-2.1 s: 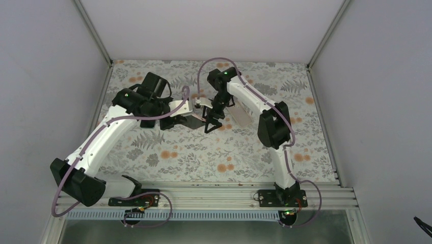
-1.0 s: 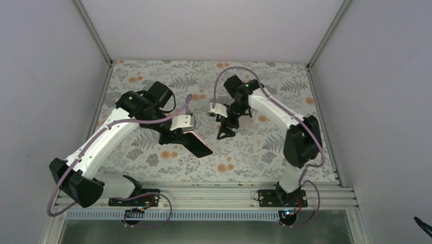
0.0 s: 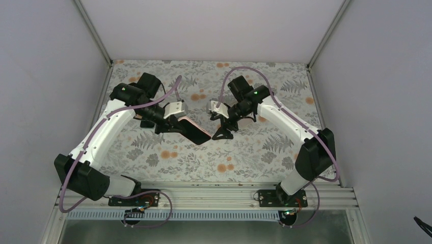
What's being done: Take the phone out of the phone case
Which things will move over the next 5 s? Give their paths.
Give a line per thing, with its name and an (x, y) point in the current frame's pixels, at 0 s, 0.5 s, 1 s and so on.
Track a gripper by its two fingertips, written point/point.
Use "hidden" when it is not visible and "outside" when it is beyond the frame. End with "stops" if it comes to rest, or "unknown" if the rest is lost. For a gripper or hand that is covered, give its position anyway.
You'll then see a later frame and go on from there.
black smartphone with magenta edge: (194, 131) (192, 129) (190, 125) (186, 121) (183, 117) (184, 113) (179, 114) (178, 107) (195, 65) (208, 46) (215, 36)
pink phone case: (194, 131) (192, 128) (190, 125) (186, 121) (183, 117) (184, 113) (179, 114) (178, 107) (195, 65) (209, 46) (217, 36)
robot's left gripper: (185, 129)/(185, 130) (185, 129)/(185, 130) (183, 126)/(183, 127) (180, 122)/(180, 124) (176, 114)/(176, 116) (177, 110)/(178, 112) (172, 111)/(173, 113) (153, 62)/(171, 84) (136, 46)/(163, 68) (186, 55)/(205, 74) (198, 45)/(218, 62)
robot's right gripper: (213, 139)/(211, 120) (212, 138)/(210, 120) (207, 129)/(210, 113) (202, 124)/(205, 109) (193, 119)/(192, 101) (189, 114)/(184, 98) (183, 113)/(183, 113) (181, 116)/(181, 115) (202, 69)/(203, 68) (213, 47)/(214, 46) (221, 46)/(222, 46)

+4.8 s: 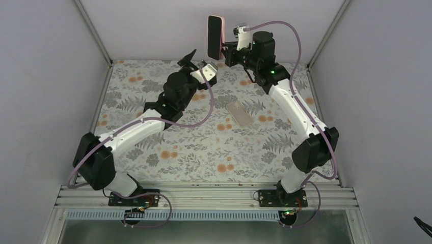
black smartphone with magenta edge: (215, 37) (217, 34) (217, 35) (219, 34) (220, 32) (215, 40) (201, 76) (184, 115) (186, 115) (192, 125) (193, 125)
pink phone case: (216, 37) (218, 34) (218, 35) (220, 34) (222, 32) (225, 36) (246, 60) (264, 99) (263, 113) (271, 115) (272, 116)
robot's left gripper: (196, 50)/(215, 67) (200, 41)/(221, 57) (202, 40)/(223, 54) (202, 45)/(216, 53) (209, 42)/(217, 47) (212, 51)/(213, 52) (199, 77)/(200, 78) (180, 118)/(180, 119) (182, 119)/(182, 120) (187, 131)/(186, 137) (203, 136)/(198, 155)
robot's right gripper: (219, 45)/(220, 45) (222, 42)/(223, 42) (220, 44)/(221, 44) (219, 46)/(220, 46) (220, 42)/(221, 42) (221, 46)/(222, 46) (251, 60)/(252, 60) (269, 104)/(270, 104) (268, 117)/(269, 117) (276, 120)/(281, 119) (300, 103)/(323, 96)

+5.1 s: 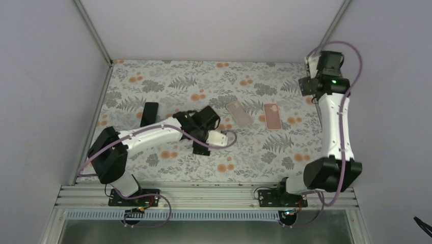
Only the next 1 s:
robot's left gripper: (212, 131)/(208, 152) (162, 62)/(179, 81) (99, 81)/(125, 87)
robot's right gripper: (307, 86)/(333, 79) (286, 83)/(313, 77) (276, 94)/(298, 87)

